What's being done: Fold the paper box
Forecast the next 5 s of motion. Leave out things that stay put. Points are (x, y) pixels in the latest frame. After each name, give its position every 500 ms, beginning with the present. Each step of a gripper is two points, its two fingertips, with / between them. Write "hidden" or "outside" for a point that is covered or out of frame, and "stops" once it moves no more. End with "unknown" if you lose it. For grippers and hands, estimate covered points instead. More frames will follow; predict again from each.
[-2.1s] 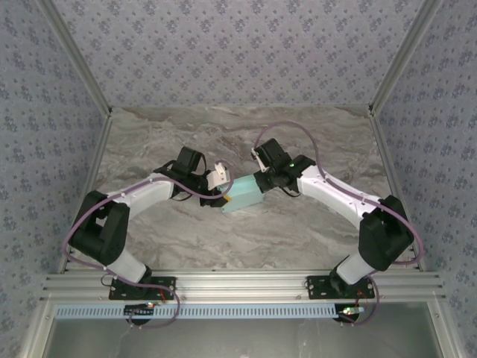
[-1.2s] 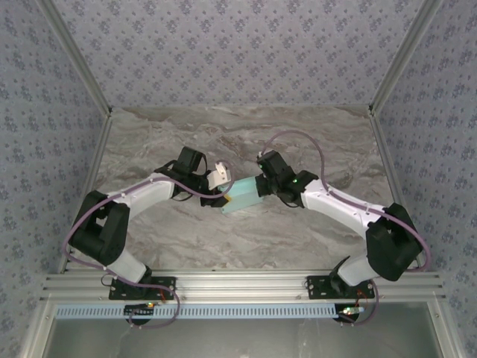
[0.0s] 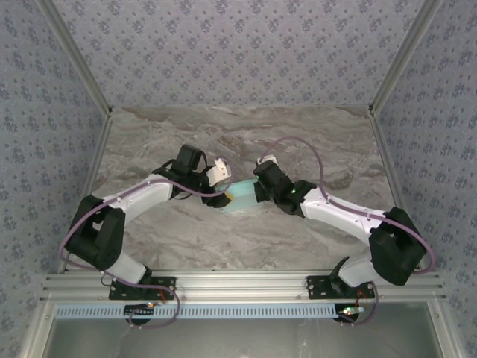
robot's left gripper: (227, 182)/(232, 198) (214, 179)/(223, 190) (214, 193)/(217, 196) (215, 193)/(215, 193) (217, 192)/(217, 192) (219, 191)/(219, 191) (219, 192)/(219, 192) (218, 194)/(220, 194) (211, 193)/(222, 193) (203, 184)/(218, 182) (208, 188)/(222, 186)

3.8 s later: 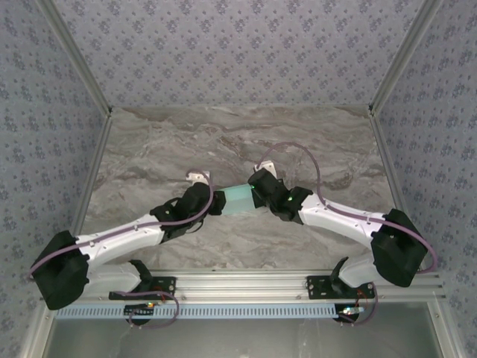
robot's left gripper: (215, 194)/(222, 194) (205, 191)/(220, 190) (206, 186)/(220, 184) (210, 190)/(223, 187) (213, 193)/(225, 190) (213, 193)/(225, 190) (212, 192)/(225, 190) (212, 193)/(225, 191) (212, 194)/(225, 193) stops
robot's right gripper: (262, 187)/(263, 187) (262, 188)/(262, 188) (262, 188)/(262, 188) (262, 188)/(263, 188) (261, 190)/(268, 187) (259, 184)/(271, 180) (262, 178)/(273, 176) (260, 185)/(270, 183) (260, 187)/(270, 186) stops

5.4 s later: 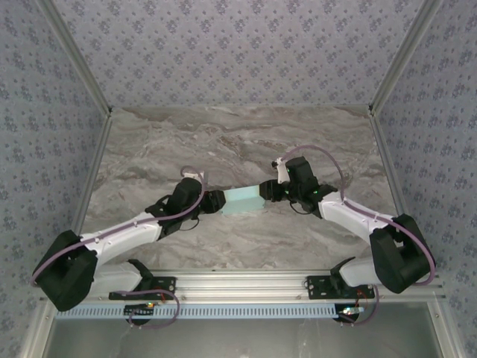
light teal paper box: (242, 200) (241, 200) (241, 200) (242, 200) (243, 198) (243, 196) (246, 186) (253, 175) (253, 176) (254, 179) (254, 181)
robot's left gripper: (213, 197)/(223, 196) (207, 205)/(215, 203) (204, 202)/(216, 200) (215, 196)/(222, 195) (218, 196)/(223, 194) (218, 194)/(226, 192) (223, 176)/(231, 174) (229, 169)/(236, 166) (229, 172)/(237, 169) (231, 182)/(239, 180) (228, 188)/(239, 185)
robot's right gripper: (260, 190)/(267, 189) (261, 190)/(266, 189) (260, 190)/(266, 189) (261, 189)/(265, 189) (261, 187)/(264, 187) (259, 187)/(265, 187) (265, 180)/(269, 181) (269, 172)/(274, 173) (270, 175)/(275, 175) (271, 192)/(276, 191) (274, 197)/(284, 196)

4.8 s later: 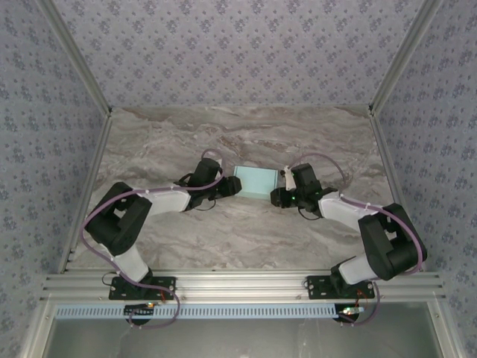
light teal paper box: (256, 182) (252, 180) (249, 177) (246, 175) stops
robot's left gripper: (230, 188)/(239, 185) (227, 182)/(240, 180) (232, 179)/(242, 177) (223, 171)/(233, 168) (214, 167)/(227, 164) (187, 156)/(207, 157) (157, 165)/(184, 163) (135, 175)/(163, 169) (122, 183)/(149, 175) (135, 175)/(161, 172) (135, 174)/(160, 172)
robot's right gripper: (272, 197)/(279, 196) (275, 186)/(287, 187) (268, 180)/(276, 181) (261, 165)/(269, 166) (270, 157)/(283, 156) (269, 151)/(292, 142) (295, 155)/(324, 148) (331, 168)/(360, 172) (335, 168)/(363, 177) (330, 167)/(358, 174) (323, 171)/(351, 175)

